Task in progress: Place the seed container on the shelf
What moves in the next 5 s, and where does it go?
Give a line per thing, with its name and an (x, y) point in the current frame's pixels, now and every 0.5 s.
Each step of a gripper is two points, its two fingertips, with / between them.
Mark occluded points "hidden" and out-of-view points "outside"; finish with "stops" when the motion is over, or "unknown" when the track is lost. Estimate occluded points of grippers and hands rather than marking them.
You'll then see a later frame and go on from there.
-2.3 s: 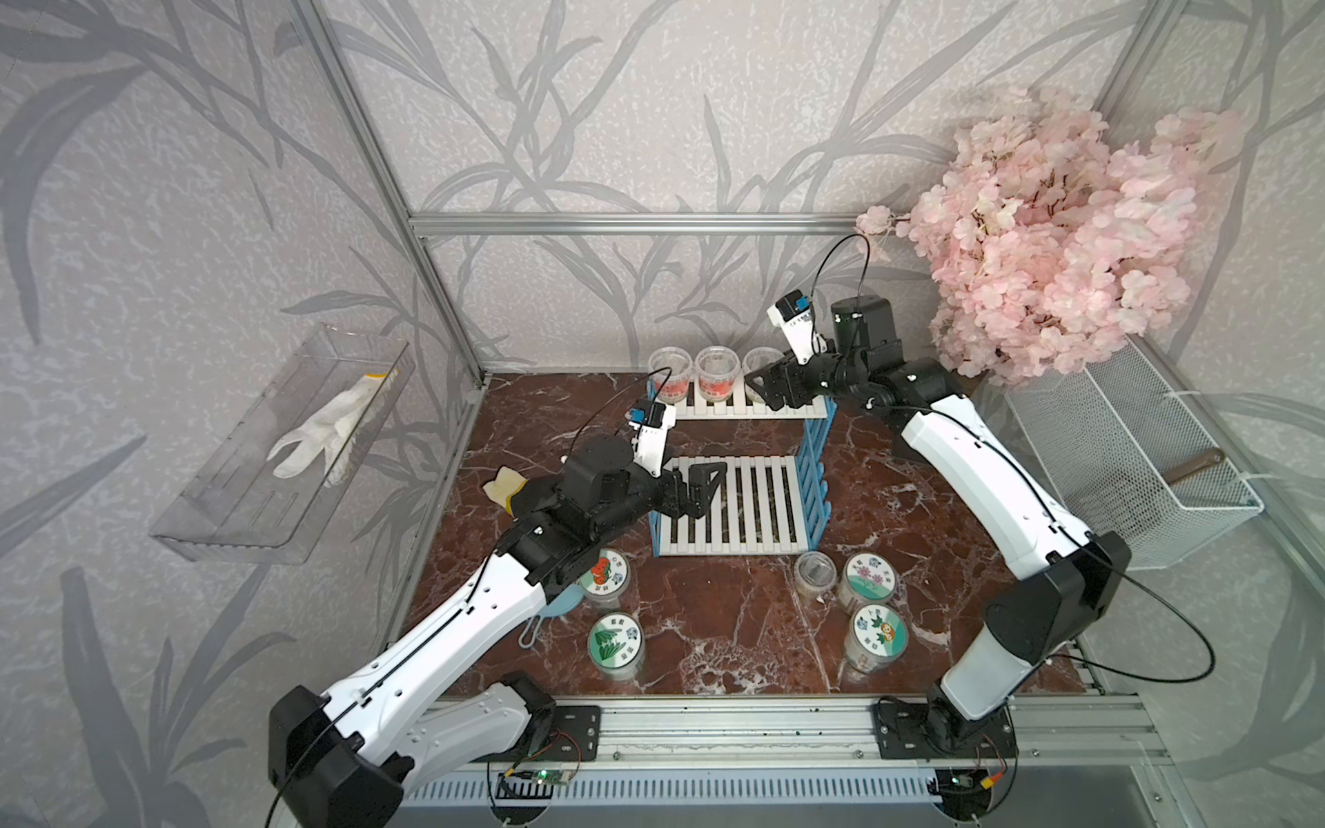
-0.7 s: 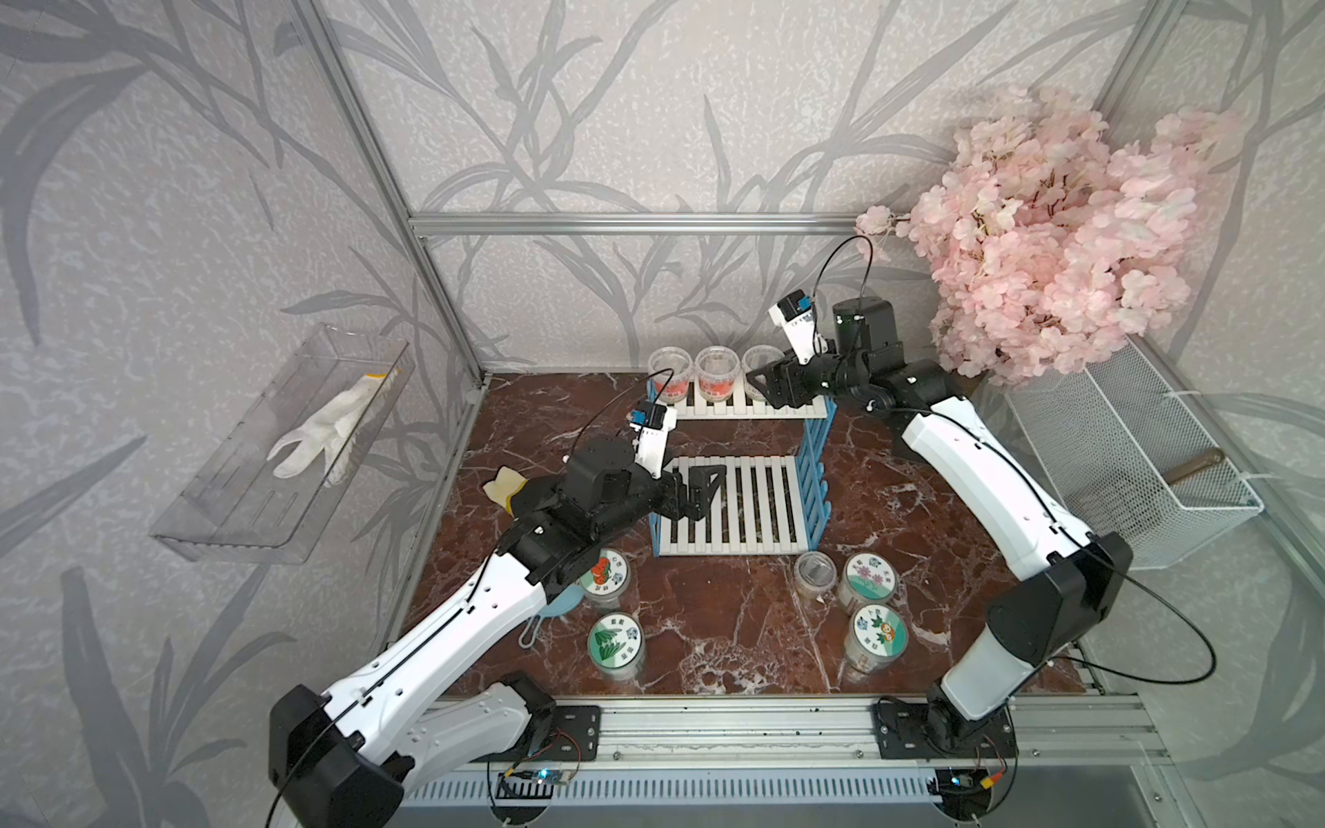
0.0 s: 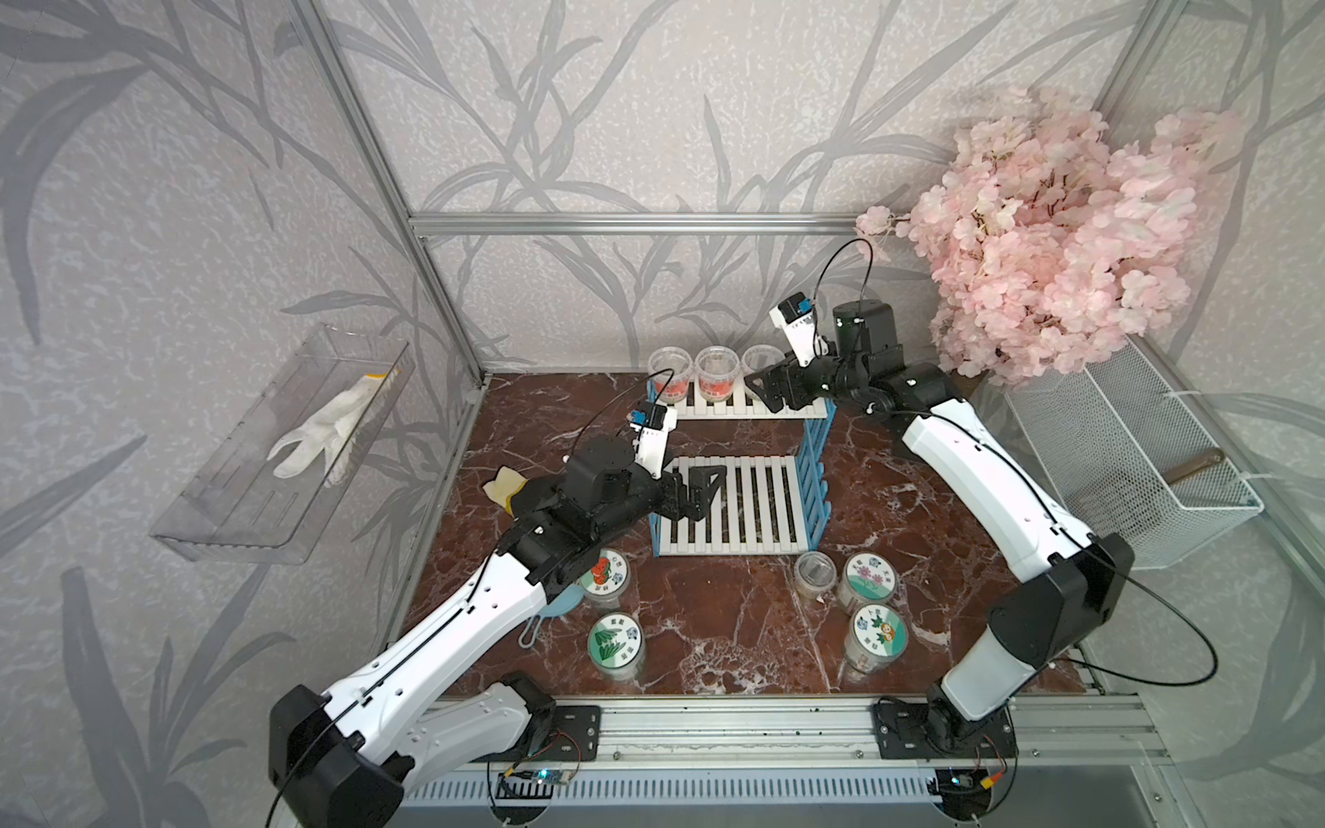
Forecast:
robot's left gripper: (674, 453)/(723, 471) (673, 452)/(723, 470) (647, 484)/(696, 501) (674, 523)/(719, 542) (701, 534)/(747, 563) (693, 529)/(740, 554) (691, 526)/(739, 551) (690, 526)/(738, 550) (688, 525)/(737, 549) (695, 526)/(742, 551) (702, 536)/(748, 561)
robot's right gripper: (747, 380)/(785, 358) (757, 395)/(799, 369) (790, 461)/(832, 436) (799, 511)/(833, 499) (795, 565)/(832, 550) (795, 580)/(833, 564) (796, 581)/(837, 565) (792, 582)/(836, 564) (778, 590)/(820, 572) (781, 578)/(827, 565) (773, 581)/(824, 576)

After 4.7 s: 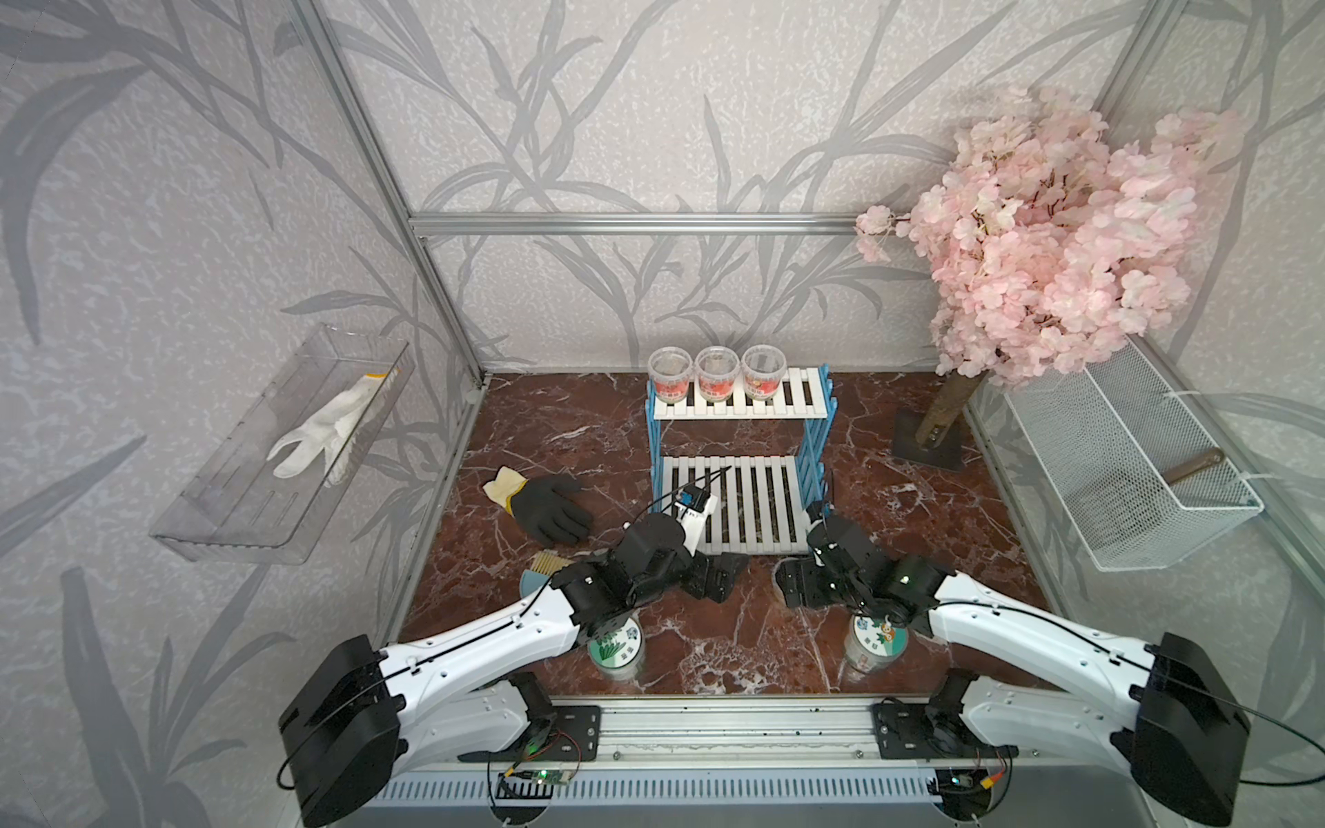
clear cup with yellow seeds: (793, 582) (793, 580) (787, 582) (777, 587) (767, 592) (759, 597) (758, 598) (756, 600) (757, 600) (759, 599) (769, 584)
robot's left gripper: (700, 534)/(746, 560) (701, 535)/(747, 561) (698, 534)/(744, 559) (685, 533)/(733, 556) (678, 533)/(727, 555) (669, 542)/(719, 564) stops
robot's right gripper: (778, 578)/(824, 571) (772, 582)/(819, 577) (768, 595)/(808, 585) (761, 587)/(811, 573) (759, 592)/(797, 581) (742, 613)/(777, 586) (742, 612)/(781, 580) (739, 607)/(778, 580) (738, 611)/(774, 587) (741, 613)/(775, 590) (750, 604)/(780, 584)

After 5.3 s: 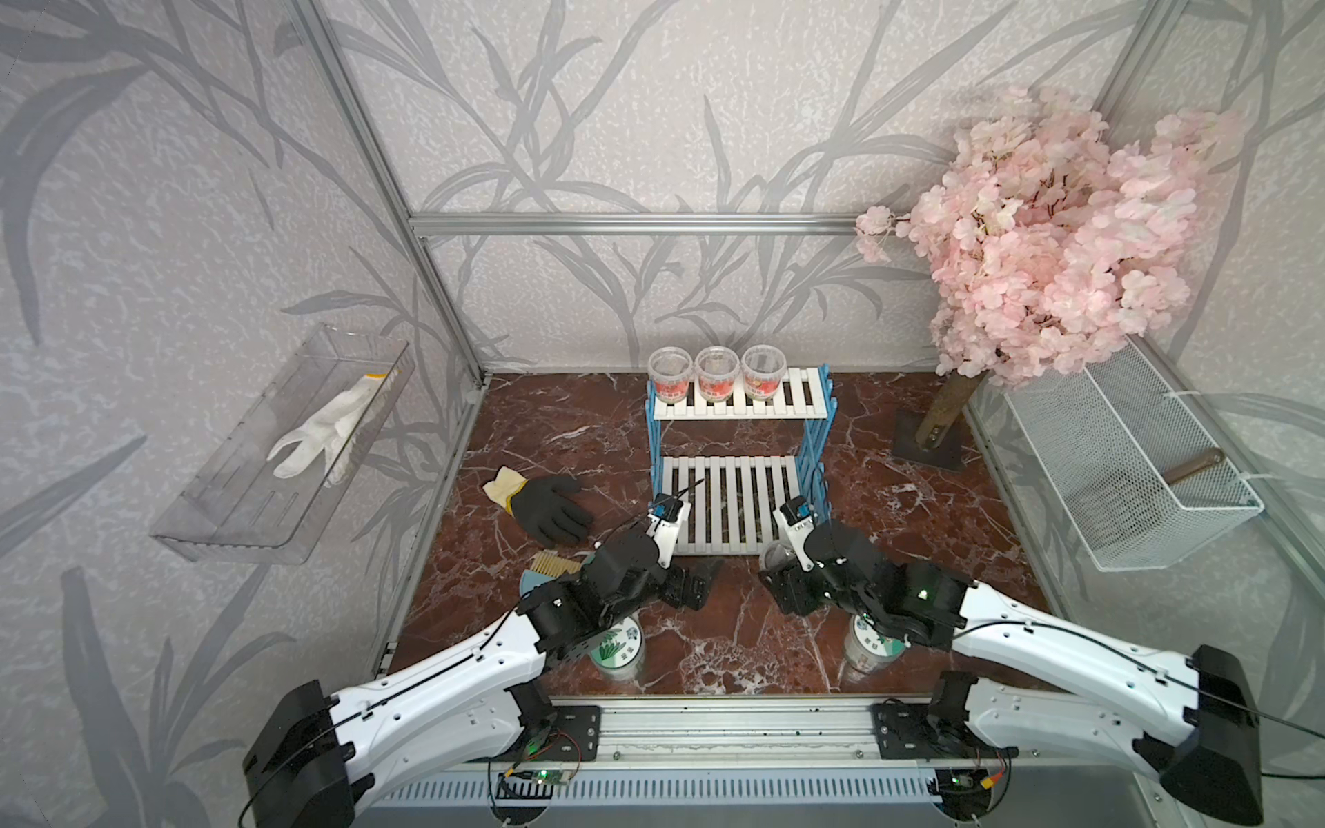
clear cup with yellow seeds: (781, 565) (810, 537) (826, 505) (833, 455) (824, 402) (813, 376) stops
robot's left gripper: (673, 536)/(722, 562) (683, 525)/(731, 552) (712, 513)/(755, 552) (741, 479)/(784, 523) (737, 457)/(783, 497) stops
robot's right gripper: (761, 575)/(795, 556) (791, 547)/(828, 532) (802, 515)/(840, 504) (812, 464)/(851, 452) (799, 402)/(838, 393) (789, 375)/(827, 369) (787, 374)/(824, 369) (792, 373)/(830, 369) (791, 377)/(830, 374) (789, 377)/(837, 369) (798, 401)/(846, 377)

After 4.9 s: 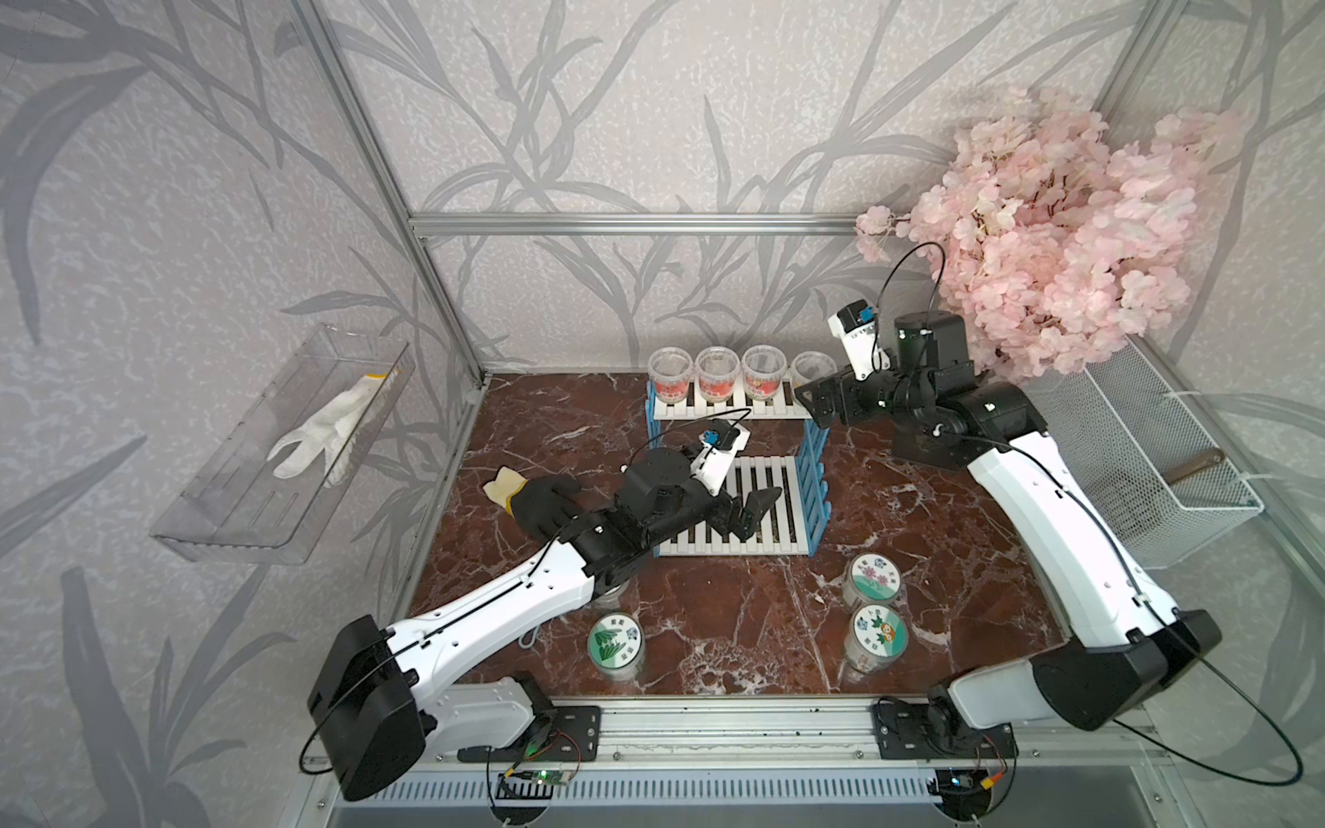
robot's left gripper: (734, 454)/(779, 492) (735, 451)/(781, 489) (743, 435)/(790, 472) (741, 434)/(788, 471) (740, 435)/(787, 472) (739, 437)/(786, 473) (739, 437)/(786, 474) (738, 437)/(786, 474) (738, 437)/(785, 474) (672, 418)/(724, 442) (645, 423)/(694, 436)
robot's right gripper: (797, 392)/(846, 370) (803, 395)/(848, 373) (797, 388)/(840, 367) (792, 386)/(831, 367) (793, 387)/(823, 372) (792, 385)/(822, 370) (793, 387)/(831, 366) (805, 383)/(841, 365) (807, 375)/(845, 363) stops

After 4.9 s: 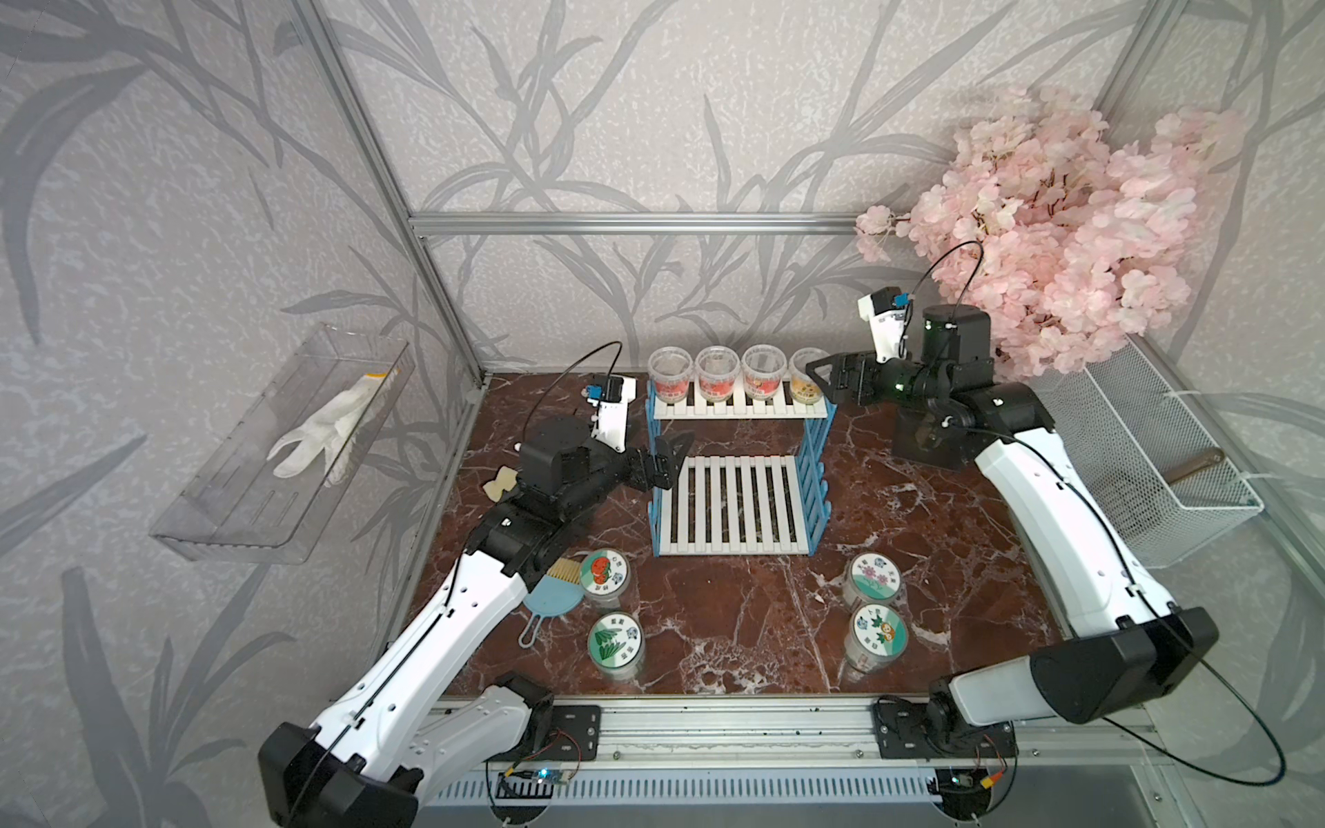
robot's left gripper: (643, 422)/(693, 436) (650, 424)/(697, 436) (662, 428)/(707, 442) (663, 427)/(708, 442) (662, 427)/(707, 442) (649, 423)/(696, 427) (610, 406)/(653, 375) (601, 407)/(644, 369) (603, 401)/(647, 365) (570, 482)/(627, 467) (570, 579)/(629, 565)
robot's right gripper: (807, 368)/(845, 363) (798, 374)/(837, 366) (797, 376)/(836, 367) (799, 374)/(834, 366) (799, 381)/(839, 371) (807, 397)/(847, 385) (796, 447)/(835, 432) (773, 457)/(814, 440) (777, 472)/(818, 456) (753, 530)/(789, 507) (742, 561)/(777, 542)

